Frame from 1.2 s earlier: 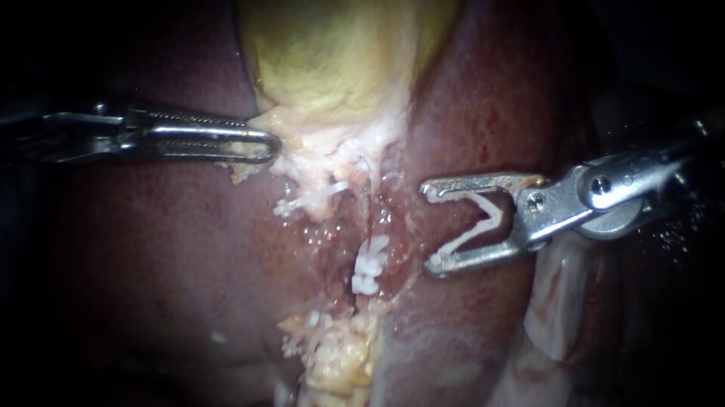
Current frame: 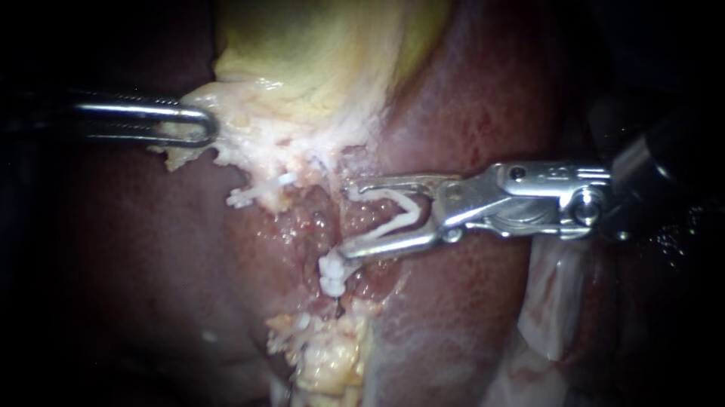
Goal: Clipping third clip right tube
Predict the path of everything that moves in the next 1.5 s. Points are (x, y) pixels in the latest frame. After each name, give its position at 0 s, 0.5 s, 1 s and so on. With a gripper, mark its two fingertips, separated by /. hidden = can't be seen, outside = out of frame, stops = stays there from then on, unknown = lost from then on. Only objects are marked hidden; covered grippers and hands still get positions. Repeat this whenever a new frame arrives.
white surgical clip: (379, 219) (354, 214) (335, 209) (330, 206)
right gripper: (346, 184)/(338, 253) (322, 184)/(313, 247) (303, 182)/(294, 238) (294, 180)/(285, 231)

